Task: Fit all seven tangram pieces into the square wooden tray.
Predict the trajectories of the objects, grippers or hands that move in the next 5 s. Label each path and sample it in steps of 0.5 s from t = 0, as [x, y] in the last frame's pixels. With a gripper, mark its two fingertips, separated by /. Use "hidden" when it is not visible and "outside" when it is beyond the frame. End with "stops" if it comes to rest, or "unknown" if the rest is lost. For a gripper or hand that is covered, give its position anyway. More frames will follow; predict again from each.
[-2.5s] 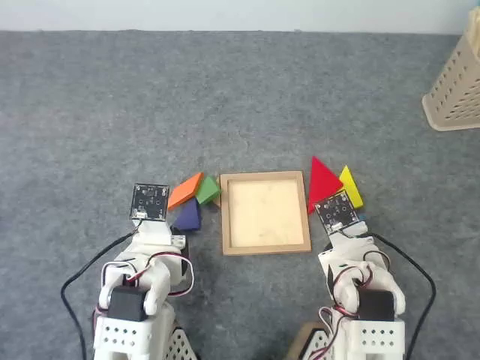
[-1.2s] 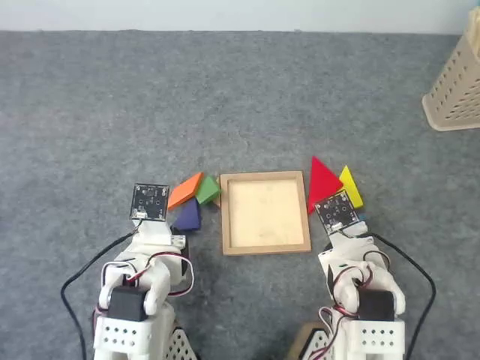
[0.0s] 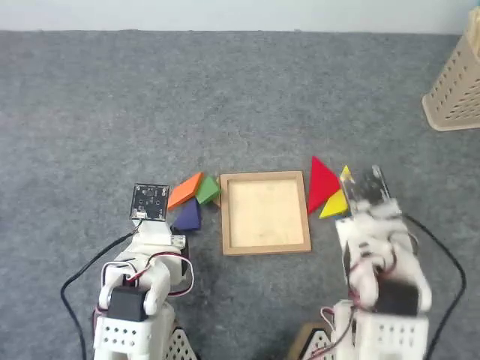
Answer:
large red triangle: [322, 184] [322, 184] [322, 184] [322, 184] [318, 184] [314, 183] [313, 180] [293, 180] [253, 191] [242, 204] [244, 205]
right gripper: [353, 218]/[361, 216] [326, 184]/[338, 182] [315, 175]/[333, 172] [316, 181]/[340, 178] [311, 180]/[334, 177] [306, 180]/[328, 176] [304, 176]/[325, 172] [283, 176]/[304, 171] [243, 191]/[263, 183] [233, 204]/[252, 196] [235, 204]/[255, 197]

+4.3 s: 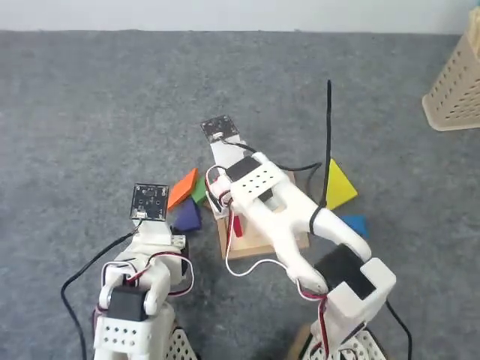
large red triangle: [241, 204] [243, 205] [244, 206] [243, 208] [241, 210] [239, 213] [237, 216] [238, 213] [246, 202] [254, 194] [254, 194]
square wooden tray: [261, 214] [261, 214] [261, 214] [261, 214] [261, 214] [261, 215] [260, 215] [262, 212] [270, 203] [277, 200] [277, 200]
right gripper: [232, 204]/[251, 196] [234, 204]/[254, 197] [237, 203]/[257, 197] [242, 200]/[262, 193] [247, 198]/[266, 190] [259, 194]/[276, 187] [282, 188]/[296, 184] [298, 182]/[307, 180] [312, 178]/[320, 177] [331, 167]/[339, 167] [330, 157]/[337, 157]

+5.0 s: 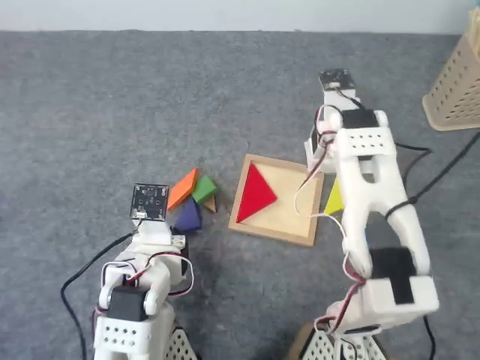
left gripper: [156, 236]/[163, 236] [156, 236]/[163, 236] [156, 236]/[163, 236] [140, 216]/[146, 216] [123, 196]/[129, 197] [116, 173]/[122, 174] [145, 167]/[152, 169] [148, 173]/[156, 174] [130, 172]/[137, 171] stops
right gripper: [330, 157]/[337, 157] [353, 209]/[360, 206] [361, 224]/[368, 222] [360, 235]/[368, 233] [360, 246]/[368, 244] [360, 252]/[367, 250] [360, 252]/[367, 250] [353, 223]/[362, 221] [343, 183]/[355, 182] [331, 195]/[355, 195] [337, 187]/[361, 188]

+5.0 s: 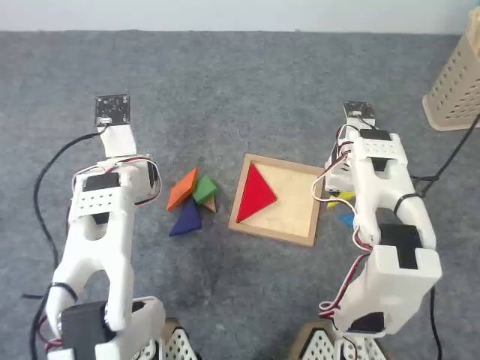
large yellow triangle: [345, 185] [347, 182] [347, 178] [347, 178] [351, 181] [322, 177] [286, 179] [286, 194] [286, 210] [287, 209] hidden
right gripper: [337, 187]/[361, 188] [341, 176]/[365, 178] [336, 176]/[359, 177] [338, 176]/[359, 177] [343, 177]/[363, 178] [314, 172]/[335, 170] [280, 168]/[301, 170] [275, 166]/[296, 170] [270, 165]/[291, 170] [264, 195]/[277, 178] [269, 214]/[271, 195]

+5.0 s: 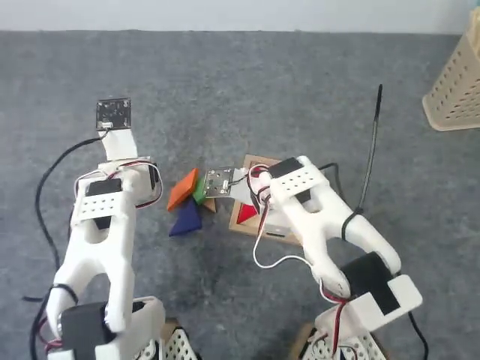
large yellow triangle: hidden hidden [299, 211] [299, 208] [299, 205] [298, 205] [298, 201] [298, 200] [295, 193] [292, 188] [291, 188]
square wooden tray: [277, 200] [276, 205] [277, 210] [280, 208] stops
right gripper: [269, 214]/[271, 195] [270, 214]/[273, 198] [271, 210]/[275, 199] [272, 199]/[276, 192] [274, 191]/[278, 185] [273, 194]/[278, 188] [284, 188]/[290, 182] [292, 190]/[298, 185] [290, 186]/[296, 182] [294, 180]/[301, 176] [304, 185]/[312, 184]

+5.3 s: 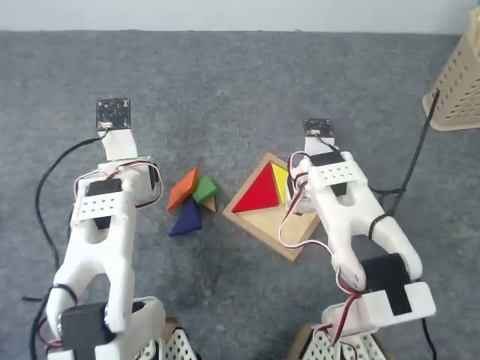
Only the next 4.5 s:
large yellow triangle: [291, 188] [290, 184] [289, 179] [288, 175] [288, 175] [284, 168] stops
square wooden tray: [281, 207] [282, 204] [283, 202] [284, 199] [284, 199] [285, 191] stops
left gripper: [131, 175]/[139, 174] [131, 175]/[139, 174] [131, 175]/[139, 174] [131, 175]/[139, 174] [131, 175]/[139, 174] [132, 177]/[139, 176] [132, 177]/[139, 176] [166, 180]/[174, 182] [192, 175]/[202, 177] [183, 177]/[194, 179]
right gripper: [305, 200]/[312, 200] [313, 193]/[320, 193] [322, 186]/[329, 186] [330, 179]/[337, 179] [316, 192]/[323, 191] [324, 175]/[332, 175] [328, 160]/[335, 159] [362, 214]/[370, 213] [365, 241]/[373, 240] [367, 235]/[374, 234]

